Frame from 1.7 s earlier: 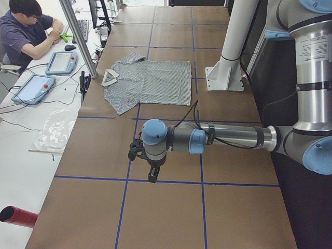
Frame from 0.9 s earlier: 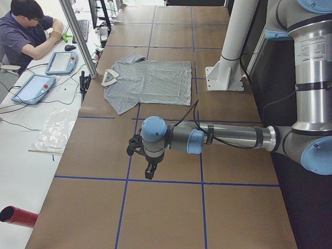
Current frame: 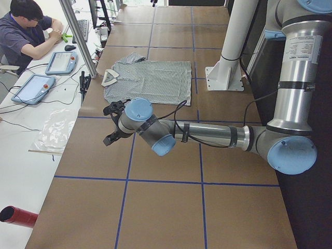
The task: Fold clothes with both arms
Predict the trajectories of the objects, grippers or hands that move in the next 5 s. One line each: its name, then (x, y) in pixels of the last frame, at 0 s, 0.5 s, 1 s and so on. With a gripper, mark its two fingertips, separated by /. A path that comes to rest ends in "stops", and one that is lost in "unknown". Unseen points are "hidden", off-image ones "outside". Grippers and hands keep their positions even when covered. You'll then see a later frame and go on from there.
robot's right gripper: (153, 8)/(151, 4) (143, 27)/(143, 23) (133, 45)/(135, 41) (134, 52)/(136, 48) (134, 54)/(136, 51) (134, 55)/(135, 51) (134, 55)/(135, 52) (134, 54)/(134, 53) (131, 54)/(131, 54) (130, 61)/(130, 61) (130, 65)/(131, 65)

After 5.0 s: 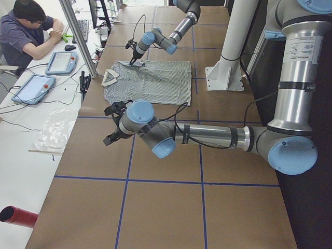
robot's left gripper: (109, 142)/(125, 133) (109, 143)/(125, 134) (107, 138)/(123, 129) (114, 117)/(127, 107) (119, 110)/(124, 99) (116, 112)/(118, 105) (117, 115)/(119, 109) (119, 117)/(120, 111) (119, 114)/(120, 112) (119, 106)/(119, 106) (125, 90)/(125, 90)
robot's right gripper: (130, 65)/(131, 65) (129, 67)/(131, 64) (125, 62)/(128, 55) (128, 46)/(129, 39) (136, 33)/(136, 28) stops

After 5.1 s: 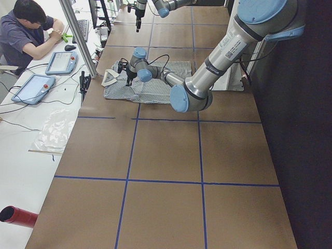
robot's left gripper: (127, 87)/(127, 87) (130, 85)/(130, 84) (131, 86)/(133, 79) (137, 86)/(141, 77) (151, 91)/(155, 81) (172, 100)/(173, 91) (184, 105)/(182, 99) (186, 106)/(185, 100) (187, 106)/(185, 100) stops
robot's right gripper: (137, 33)/(137, 27) (138, 33)/(137, 27) (139, 35)/(138, 29) (149, 44)/(150, 39) (172, 54)/(173, 50) (187, 57)/(190, 54) stops

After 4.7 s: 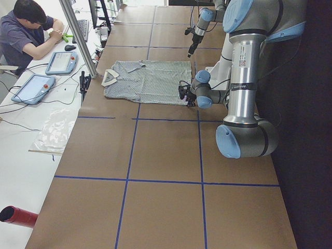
striped polo shirt: (148, 82) (148, 82) (148, 82) (148, 82) (148, 81) (148, 81) (148, 81) (148, 81) (148, 81) (156, 78) (165, 75)
robot's left gripper: (188, 106)/(187, 101) (188, 106)/(187, 101) (188, 104)/(188, 103) (188, 102)/(188, 102) (188, 99)/(188, 99) (188, 99)/(188, 99) (188, 99)/(188, 99) (188, 99)/(188, 98) (188, 98)/(188, 98) (194, 84)/(194, 84) (206, 59)/(206, 59)
robot's right gripper: (188, 57)/(191, 54) (188, 57)/(191, 54) (188, 57)/(191, 54) (189, 60)/(191, 57) (189, 63)/(191, 60) (189, 63)/(191, 61) (189, 64)/(191, 61) (189, 64)/(190, 62) (189, 62)/(189, 62) (190, 51)/(190, 51) (198, 31)/(198, 31)

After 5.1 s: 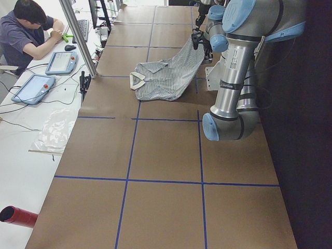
striped polo shirt: (167, 74) (164, 76) (160, 78) (158, 80) (156, 80) stops
robot's left gripper: (205, 59)/(205, 59) (187, 62)/(187, 62) (166, 68)/(166, 68) (145, 82)/(145, 81) (137, 91)/(137, 90) (139, 94)/(139, 94) (144, 96)/(144, 95) (145, 97)/(146, 94) (149, 100)/(153, 90) (161, 105)/(163, 95) (171, 101)/(171, 93)
robot's right gripper: (197, 31)/(197, 31) (183, 30)/(183, 30) (163, 38)/(163, 38) (149, 47)/(149, 47) (143, 54)/(143, 54) (142, 56)/(142, 56) (142, 57)/(143, 57) (141, 57)/(143, 55) (142, 51)/(146, 46) stops

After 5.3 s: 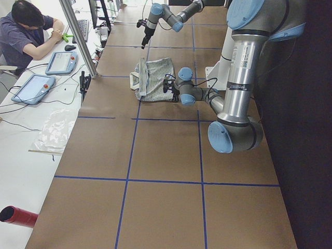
striped polo shirt: (155, 80) (155, 80) (154, 81) (152, 83) (150, 86) (145, 88) (139, 92) (132, 95) (129, 96) stops
robot's left gripper: (173, 101)/(173, 94) (174, 101)/(174, 95) (174, 99)/(174, 99) (174, 100)/(174, 99) (161, 105)/(161, 105) (129, 109)/(129, 109) (102, 109)/(102, 109) (99, 116)/(102, 110) (102, 114)/(108, 105) stops
robot's right gripper: (143, 49)/(146, 44) (143, 49)/(147, 44) (143, 49)/(147, 44) (143, 49)/(147, 44) (143, 49)/(147, 45) (143, 49)/(147, 45) (143, 49)/(147, 45) (143, 51)/(147, 46) (131, 59)/(137, 55) (128, 70)/(135, 67) (132, 75)/(136, 72)

